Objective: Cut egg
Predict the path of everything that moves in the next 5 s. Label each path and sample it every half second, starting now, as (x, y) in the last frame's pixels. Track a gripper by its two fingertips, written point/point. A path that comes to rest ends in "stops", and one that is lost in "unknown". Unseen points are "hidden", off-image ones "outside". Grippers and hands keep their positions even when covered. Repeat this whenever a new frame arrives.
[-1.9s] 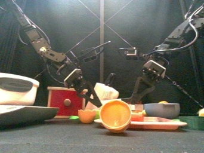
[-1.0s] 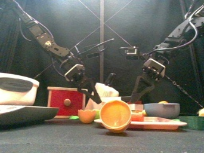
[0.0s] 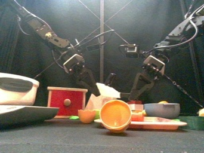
toy knife with white blade and black handle: (116, 95) (117, 94) (118, 94) (119, 94) (117, 89) (118, 92) (117, 92) (118, 95) (117, 96) (116, 93) (116, 88)
left gripper: (97, 96)/(99, 95) (99, 95)/(101, 93) (101, 94)/(103, 92) (103, 93)/(106, 91) (100, 86)/(103, 84) (100, 91)/(103, 89) (100, 92)/(102, 90) (100, 99)/(103, 97) (100, 102)/(102, 100) (99, 99)/(102, 97) (99, 94)/(102, 92)
right gripper: (131, 100)/(129, 98) (132, 101)/(130, 99) (133, 101)/(132, 99) (135, 101)/(133, 99) (132, 98)/(130, 96) (133, 99)/(131, 97) (133, 99)/(131, 97) (133, 99)/(131, 97) (132, 99)/(130, 97) (131, 95)/(129, 93) (131, 90)/(129, 87)

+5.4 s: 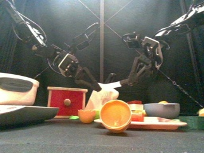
toy knife with white blade and black handle: (116, 84) (117, 83) (117, 85) (118, 86) (118, 91) (118, 94) (118, 100) (119, 104) (119, 104) (119, 104) (119, 102)
left gripper: (99, 91)/(101, 89) (99, 89)/(102, 87) (99, 90)/(102, 88) (100, 90)/(103, 88) (100, 94)/(103, 92) (100, 98)/(102, 96) (100, 104)/(103, 102) (100, 108)/(103, 106) (100, 108)/(103, 106) (101, 108)/(103, 106) (101, 106)/(103, 104)
right gripper: (131, 85)/(129, 83) (132, 85)/(129, 82) (134, 88)/(131, 86) (133, 91)/(131, 89) (132, 95)/(130, 93) (132, 98)/(130, 96) (133, 103)/(131, 101) (134, 107)/(132, 105) (134, 107)/(132, 105) (134, 108)/(132, 106) (134, 106)/(133, 104)

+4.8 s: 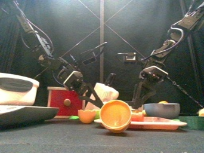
toy knife with white blade and black handle: (119, 105) (119, 98) (119, 103) (119, 104) (119, 104) (119, 104) (119, 105) (119, 106) (118, 107) (118, 110) (117, 111)
pink tray: (141, 123) (141, 123) (141, 123) (141, 123) (141, 123) (141, 123) (141, 123) (141, 123) (139, 122) (137, 121) (136, 120)
left gripper: (101, 108)/(104, 106) (101, 103)/(103, 101) (101, 108)/(103, 106) (101, 108)/(103, 106) (101, 108)/(103, 106) (100, 108)/(102, 106) (100, 109)/(102, 107) (100, 109)/(102, 108) (96, 111)/(101, 108) (91, 112)/(99, 109) (88, 113)/(98, 110)
right gripper: (135, 109)/(133, 107) (134, 101)/(132, 99) (135, 105)/(133, 103) (135, 106)/(133, 104) (135, 105)/(133, 104) (134, 106)/(133, 104) (134, 108)/(132, 106) (134, 109)/(132, 107) (135, 111)/(133, 109) (137, 113)/(133, 111) (138, 114)/(134, 112)

